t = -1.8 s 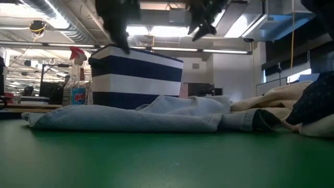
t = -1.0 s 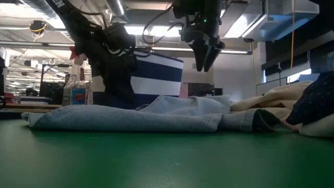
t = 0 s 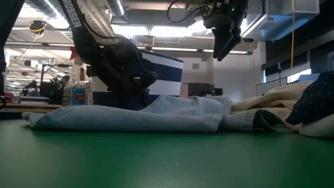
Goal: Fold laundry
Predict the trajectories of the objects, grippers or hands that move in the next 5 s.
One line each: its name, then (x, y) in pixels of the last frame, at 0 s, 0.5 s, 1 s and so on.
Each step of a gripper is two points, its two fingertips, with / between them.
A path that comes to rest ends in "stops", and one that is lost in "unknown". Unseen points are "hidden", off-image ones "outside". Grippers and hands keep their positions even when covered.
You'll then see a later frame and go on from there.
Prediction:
light blue jeans: (154, 116) (131, 108) (108, 101) (100, 102) (96, 105) (94, 107) (93, 107) (92, 107) (86, 103) (91, 95) (122, 96)
left gripper: (141, 113)/(133, 113) (117, 86)/(111, 86) (93, 59)/(89, 58) (64, 53)/(67, 50) (33, 52)/(45, 46) (13, 60)/(29, 54) (10, 79)/(25, 79) (7, 89)/(19, 94) (5, 67)/(9, 70) (5, 37)/(9, 40) outside
right gripper: (214, 58)/(219, 61) (211, 63)/(215, 68) (207, 68)/(210, 74) (197, 54)/(200, 65) (184, 34)/(187, 53) (172, 25)/(178, 49) (161, 31)/(172, 58) (145, 48)/(162, 76) (113, 110)/(140, 132) (115, 62)/(139, 72) (165, 12)/(176, 21)

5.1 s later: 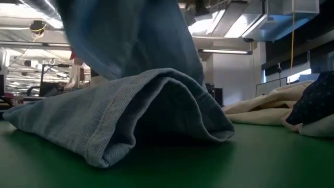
light blue jeans: (128, 97) (133, 102) (130, 112) (129, 114) (128, 115) (128, 115) (118, 116) (89, 109) (79, 108) (88, 115) (91, 118)
left gripper: outside (148, 17)/(145, 20) (142, 41)/(130, 36) (99, 63)/(92, 57) (52, 95)/(57, 90) (42, 106)/(50, 103) (44, 104)/(49, 102) outside outside (34, 37)/(42, 39) (50, 56)/(69, 58)
right gripper: (175, 3)/(184, 10) (184, 44)/(193, 52) (198, 54)/(204, 68) (192, 35)/(197, 53) (181, 59)/(192, 75) (173, 90)/(190, 103) (151, 87)/(175, 106) (90, 78)/(113, 105) (92, 72)/(110, 95) (148, 67)/(164, 81) (156, 77)/(173, 84)

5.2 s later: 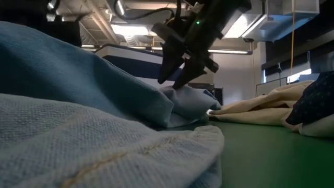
light blue jeans: (91, 118) (91, 118) (91, 118) (95, 115) (105, 108) (123, 105) (129, 110) (125, 116) (125, 116) (125, 116) (137, 108)
left gripper: (47, 68)/(65, 70) (47, 82)/(62, 83) (47, 92)/(59, 92) stops
right gripper: (159, 84)/(174, 89) (155, 73)/(168, 77) (151, 77)/(162, 81) (161, 75)/(171, 78) (192, 16)/(199, 17) outside outside outside (147, 74)/(156, 76) (147, 88)/(156, 90) (206, 38)/(213, 38)

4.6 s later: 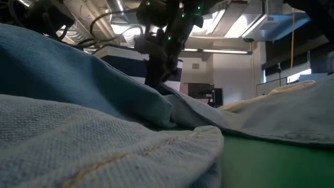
light blue jeans: (125, 116) (140, 105) (150, 106) (151, 107) (166, 106) (185, 104) (204, 102) (198, 101) (193, 99) (191, 104) (185, 103)
left gripper: (47, 94)/(57, 94) (47, 94)/(57, 94) (47, 94)/(57, 94) (49, 96)/(58, 96) (40, 99)/(48, 98) (28, 101)/(36, 100) (17, 103)/(23, 102) (58, 85)/(55, 82) (99, 66)/(86, 62) (107, 100)/(97, 96) (124, 66)/(117, 66)
right gripper: (147, 93)/(157, 94) (220, 24)/(227, 24) (258, 5)/(264, 5) (263, 3)/(269, 1) (262, 11)/(269, 10) (262, 22)/(269, 21) (262, 32)/(269, 31) (241, 17)/(249, 20) (219, 3)/(230, 9) (193, 28)/(209, 37) (192, 34)/(206, 42)

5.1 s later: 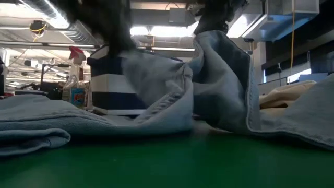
light blue jeans: (184, 102) (174, 89) (161, 93) (154, 102) (151, 103) (150, 103) (155, 95) (169, 74) (154, 65) stops
left gripper: (128, 54)/(121, 55) outside (90, 5)/(85, 4) (45, 39)/(40, 38) (25, 44)/(20, 43) (13, 41)/(8, 40) (5, 39)/(1, 38) outside outside outside outside
right gripper: (194, 33)/(206, 42) (180, 6)/(179, 19) (158, 37)/(161, 48) (130, 63)/(136, 76) (117, 73)/(124, 84) (107, 80)/(117, 87) (102, 84)/(112, 89) outside outside outside outside

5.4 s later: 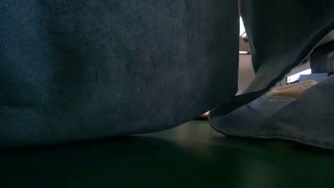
light blue jeans: (156, 67) (158, 67) (161, 69) (163, 71) (164, 72) (164, 72) (164, 72) (165, 72) (166, 72) (166, 72) (163, 71)

